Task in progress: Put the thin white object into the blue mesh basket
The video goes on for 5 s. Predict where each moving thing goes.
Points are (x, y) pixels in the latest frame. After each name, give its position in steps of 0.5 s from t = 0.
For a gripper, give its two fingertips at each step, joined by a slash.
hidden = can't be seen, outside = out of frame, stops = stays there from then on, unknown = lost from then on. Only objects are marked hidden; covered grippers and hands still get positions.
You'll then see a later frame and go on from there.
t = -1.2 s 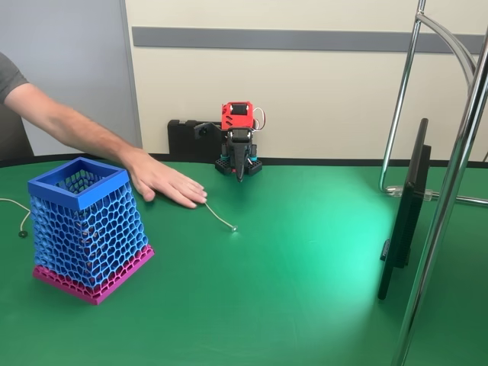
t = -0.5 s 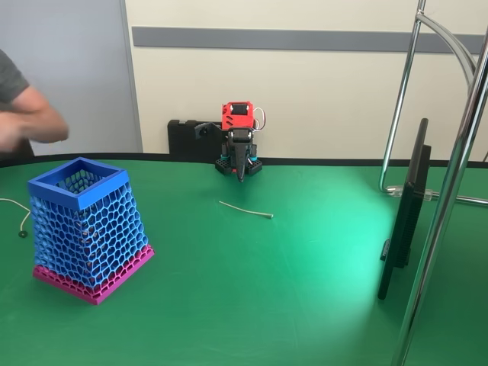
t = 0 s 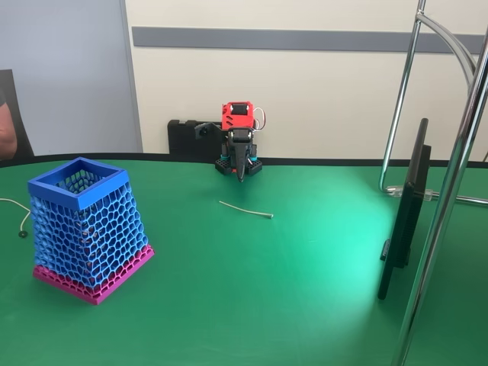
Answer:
black robot gripper: (240, 181)/(242, 181) (240, 181)/(242, 182) (240, 181)/(242, 182) (240, 181)/(242, 182) (244, 182)/(246, 183) (252, 189)/(255, 189) (257, 199)/(260, 197) (262, 207)/(265, 204) (266, 213)/(269, 209) stops

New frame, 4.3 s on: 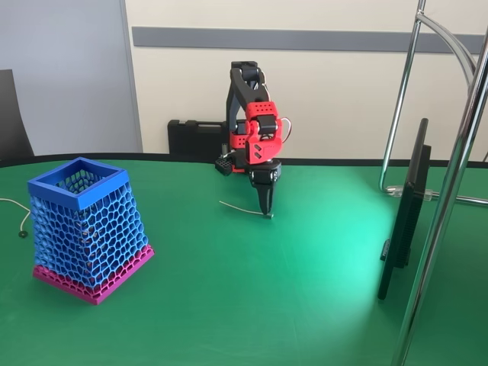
thin white cable piece: (246, 210) (246, 210) (246, 210) (241, 206) (221, 185) (200, 164) (169, 158) (135, 154) (101, 151) (94, 177) (86, 203)
black robot gripper: (265, 215)/(268, 211) (266, 215)/(269, 212) (266, 216)/(269, 212) (264, 211)/(266, 208) (247, 187)/(250, 186) (231, 163)/(234, 165) (196, 154)/(199, 157) (156, 149)/(159, 153) (117, 144)/(119, 149) (126, 133)/(133, 142) (135, 122)/(146, 135)

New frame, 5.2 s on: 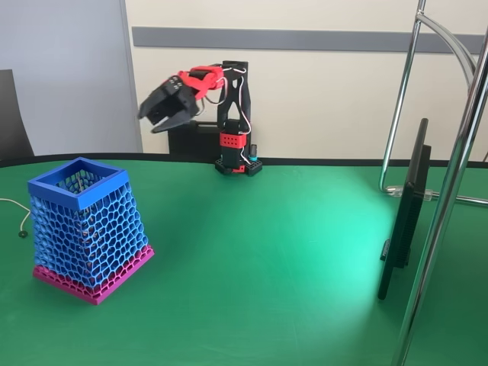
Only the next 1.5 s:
black robot gripper: (139, 117)/(152, 132) (176, 142)/(185, 151) (213, 166)/(217, 170) (236, 181)/(237, 181)

